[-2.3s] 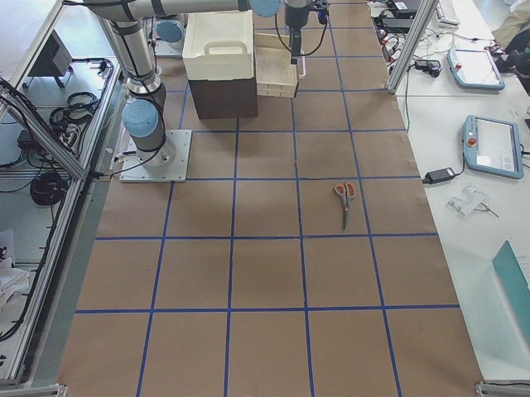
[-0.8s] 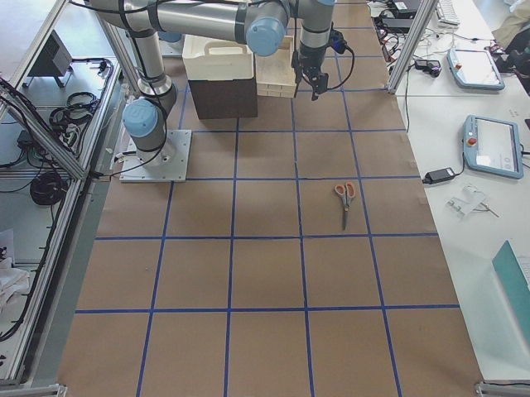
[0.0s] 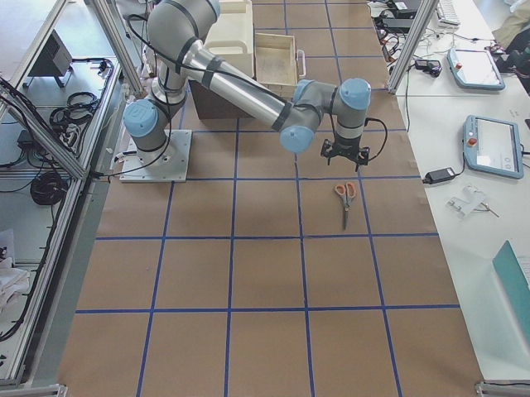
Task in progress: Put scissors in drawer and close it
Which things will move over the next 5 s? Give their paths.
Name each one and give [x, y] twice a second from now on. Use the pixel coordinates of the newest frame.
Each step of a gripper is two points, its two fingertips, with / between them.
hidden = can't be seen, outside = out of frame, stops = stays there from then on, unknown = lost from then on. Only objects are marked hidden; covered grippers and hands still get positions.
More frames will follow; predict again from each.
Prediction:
orange-handled scissors: [345, 202] [345, 202] [345, 202] [345, 202] [346, 202] [347, 202] [347, 197] [344, 173] [340, 150] [317, 108] [294, 66]
robot's right gripper: [330, 162]/[355, 168] [341, 190]/[365, 193] [338, 200]/[361, 200] [337, 202]/[359, 202] [340, 203]/[355, 203] [343, 204]/[351, 204] [345, 202]/[353, 202] [342, 180]/[351, 179] [327, 128]/[336, 128] [303, 86]/[311, 86] [284, 59]/[292, 58]

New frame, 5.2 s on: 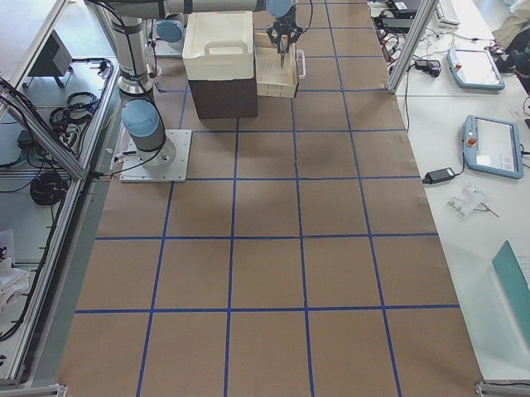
orange-handled scissors: [283, 47] [280, 47] [280, 53] [281, 60] stops
robot's left gripper: outside outside outside outside outside outside outside outside outside outside outside/[297, 3]
robot's right gripper: [279, 53]/[287, 53] [276, 52]/[283, 52] [277, 55]/[284, 55] [276, 55]/[284, 55] [271, 52]/[291, 52] [285, 46]/[307, 46] [296, 49]/[317, 54] [292, 45]/[303, 57] [289, 41]/[293, 56] stops

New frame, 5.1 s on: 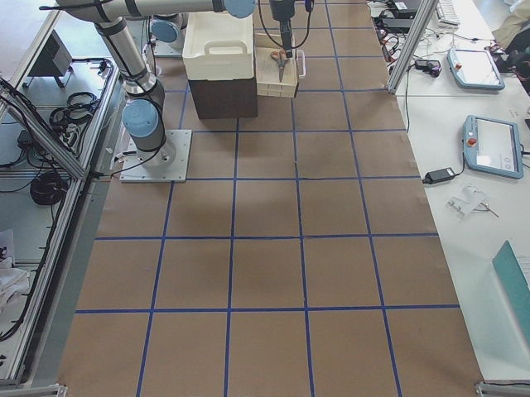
robot's left gripper: outside/[299, 6] [307, 19]/[310, 30] [313, 36]/[317, 47] [314, 50]/[318, 62] [310, 55]/[314, 67] [303, 53]/[308, 65] [300, 51]/[305, 63] [296, 46]/[301, 59] [292, 45]/[298, 57] [296, 47]/[302, 59] [293, 49]/[299, 61]

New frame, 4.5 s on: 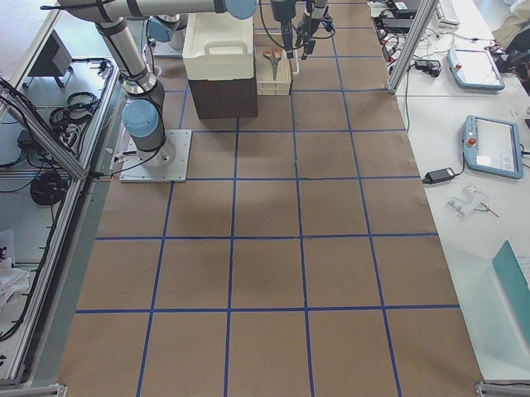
orange-handled scissors: [273, 61] [272, 61] [270, 61] [267, 60] [262, 60] [258, 60] [254, 60] hidden hidden hidden hidden
wooden drawer with white handle: [270, 64] [268, 63] [267, 63] [263, 63] [259, 63] [254, 63] [250, 63] [248, 63] [246, 63] [243, 63] [241, 63]
robot's left gripper: [296, 47]/[302, 59] [293, 49]/[299, 61] [289, 48]/[294, 60] [284, 45]/[289, 58] [279, 45]/[284, 59] [274, 45]/[279, 59] [270, 46]/[275, 60] [267, 46]/[272, 60] [263, 44]/[268, 59] stops

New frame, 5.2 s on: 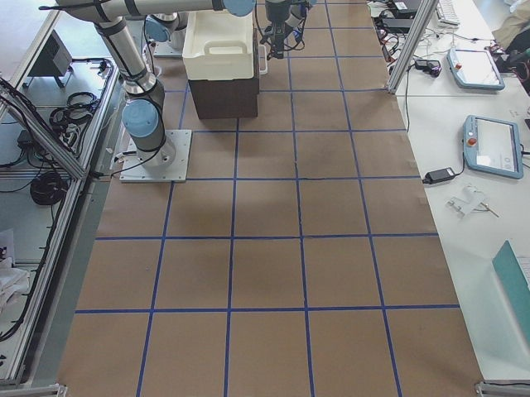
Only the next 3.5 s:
robot's left gripper: [260, 44]/[264, 59] [259, 45]/[263, 60] [259, 45]/[263, 60] [276, 28]/[281, 41] outside/[302, 8] outside outside outside

